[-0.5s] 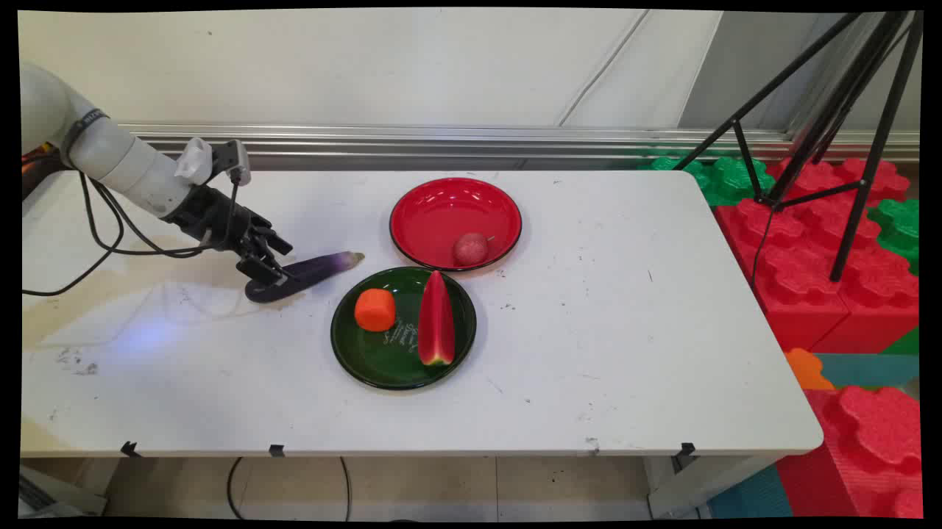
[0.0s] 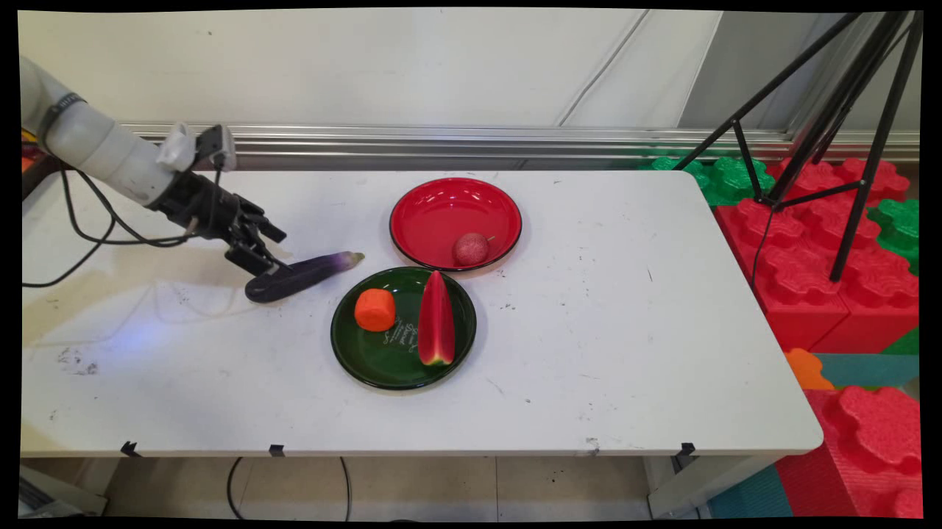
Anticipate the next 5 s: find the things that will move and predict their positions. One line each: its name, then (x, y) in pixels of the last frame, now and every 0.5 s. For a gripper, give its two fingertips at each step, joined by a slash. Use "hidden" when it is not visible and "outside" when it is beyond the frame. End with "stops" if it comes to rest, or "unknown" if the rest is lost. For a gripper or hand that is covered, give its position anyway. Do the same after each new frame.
black robot gripper: (275, 270)/(284, 237) (272, 256)/(279, 221) (269, 242)/(273, 205) (268, 231)/(270, 191) (297, 256)/(301, 211) (324, 281)/(330, 234) (351, 305)/(360, 260) (367, 320)/(376, 276) (379, 323)/(384, 288) (380, 321)/(385, 291) (375, 308)/(379, 278)

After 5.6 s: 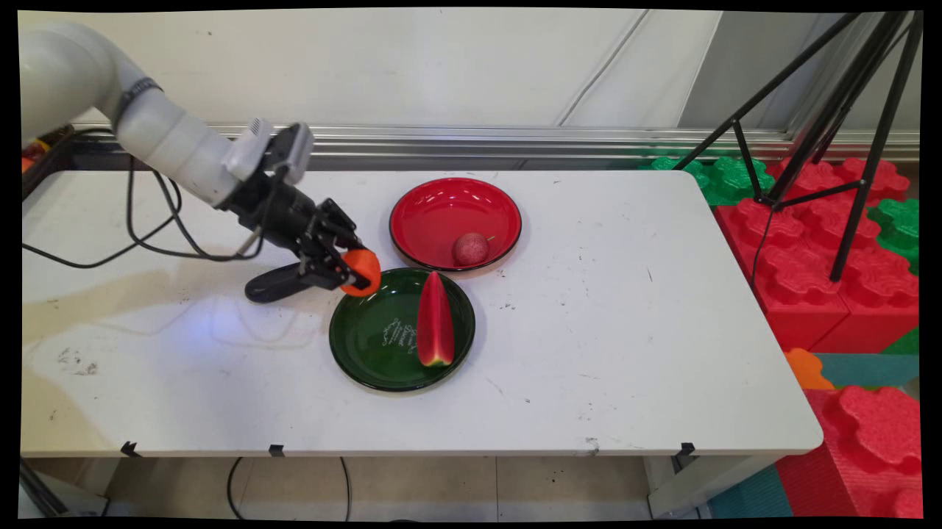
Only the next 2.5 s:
orange toy fruit: (359, 272) (340, 249) (309, 225) (308, 226) (313, 230) (315, 232)
black robot gripper: (367, 285)/(371, 254) (349, 261)/(351, 230) (319, 237)/(321, 207) (319, 236)/(320, 210) (324, 239)/(324, 216) (327, 241)/(327, 219)

